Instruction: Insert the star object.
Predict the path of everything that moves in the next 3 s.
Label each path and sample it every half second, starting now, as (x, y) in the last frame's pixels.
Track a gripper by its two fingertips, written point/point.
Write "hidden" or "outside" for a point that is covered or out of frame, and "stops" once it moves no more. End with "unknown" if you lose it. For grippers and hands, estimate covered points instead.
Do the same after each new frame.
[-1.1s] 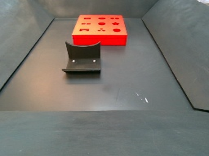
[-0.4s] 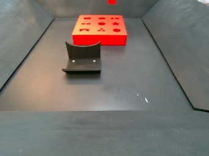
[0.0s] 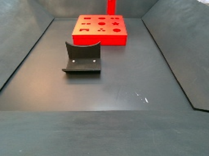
red star peg: (111, 5) (115, 11) (117, 12) (116, 13) (117, 14) (118, 16) (117, 18)
robot gripper: outside (113, 8)/(121, 8) (115, 9)/(123, 9) (114, 10)/(122, 10) (114, 11)/(122, 11) (115, 14)/(122, 14) (115, 17)/(122, 17)

